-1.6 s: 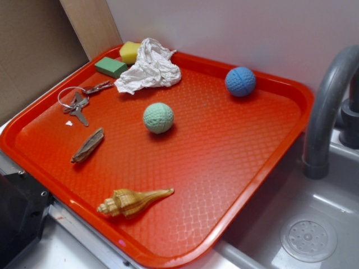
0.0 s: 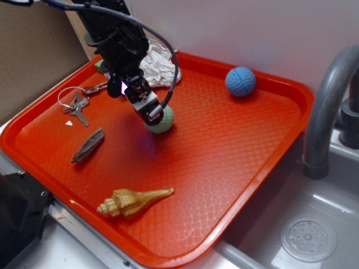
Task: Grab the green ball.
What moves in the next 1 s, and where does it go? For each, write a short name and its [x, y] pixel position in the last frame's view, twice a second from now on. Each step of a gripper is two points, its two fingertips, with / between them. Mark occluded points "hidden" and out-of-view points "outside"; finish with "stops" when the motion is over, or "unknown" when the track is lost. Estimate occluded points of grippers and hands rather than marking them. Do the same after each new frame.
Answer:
green ball: [159, 118] [165, 124] [153, 116]
robot's right gripper: [135, 92]/[156, 112] [156, 109]/[174, 123] [153, 112]/[165, 121]

